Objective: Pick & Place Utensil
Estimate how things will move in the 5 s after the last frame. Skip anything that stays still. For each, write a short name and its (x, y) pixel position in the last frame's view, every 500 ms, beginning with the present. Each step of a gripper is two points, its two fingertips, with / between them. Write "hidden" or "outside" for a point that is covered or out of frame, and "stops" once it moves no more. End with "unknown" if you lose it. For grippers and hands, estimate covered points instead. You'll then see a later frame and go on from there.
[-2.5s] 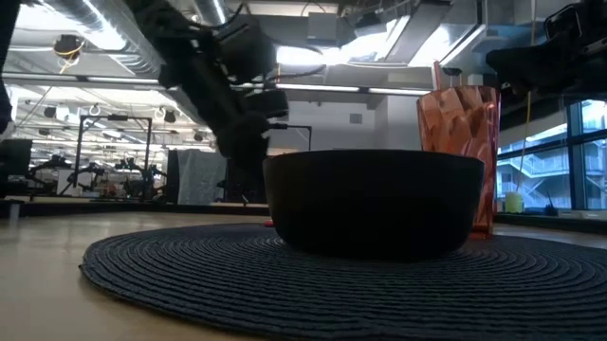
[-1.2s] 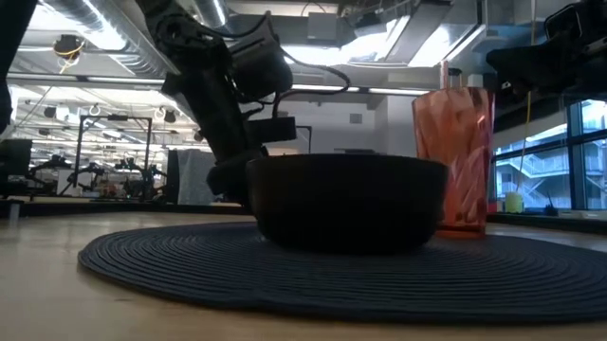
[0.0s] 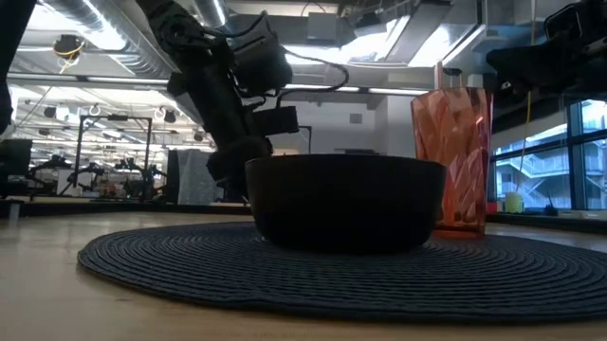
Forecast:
robot's left gripper: (281, 209)/(279, 215) (295, 190)/(293, 196) (305, 176)/(307, 175) (320, 153)/(321, 152) (312, 141)/(312, 139) (315, 168)/(315, 168) (312, 202)/(312, 202) (304, 218)/(303, 218) (288, 217)/(288, 217) (300, 200)/(300, 200) (305, 196)/(305, 197)

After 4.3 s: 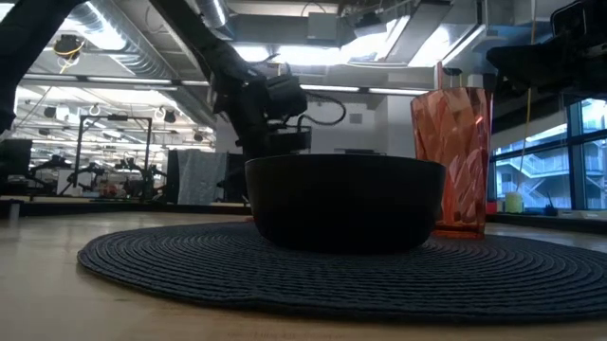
red-handled fork: (290, 219) (290, 219) (290, 219) (290, 219) (290, 219) (282, 213) (278, 149) (277, 134) (287, 153) (293, 167) (310, 181)
robot's left gripper: (290, 212)/(290, 213) (298, 198)/(298, 198) (302, 199)/(301, 201) (304, 206)/(304, 210) (302, 223)/(302, 226) (298, 223)/(298, 224) (289, 149)/(289, 149) (276, 126)/(274, 127) (297, 148)/(295, 150) (300, 171)/(297, 174) (311, 134)/(298, 140)

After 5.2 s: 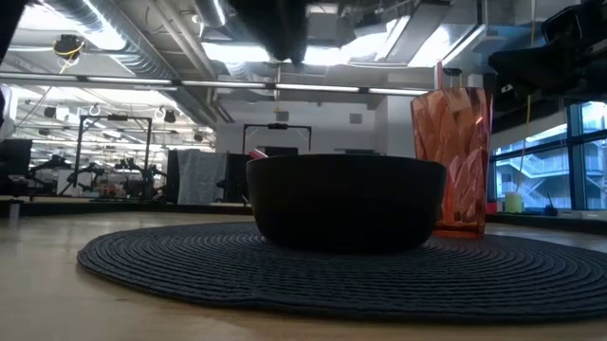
robot's left gripper: (300, 77)/(287, 77) outside (171, 27)/(171, 27) (147, 39)/(147, 39) (162, 78)/(162, 78) stops
robot's right gripper: (501, 51)/(498, 53) (501, 51)/(499, 53) (497, 53)/(497, 53) (510, 40)/(510, 40) (486, 64)/(486, 64) (489, 63)/(489, 63) (489, 68)/(489, 68) (491, 60)/(488, 62) stops

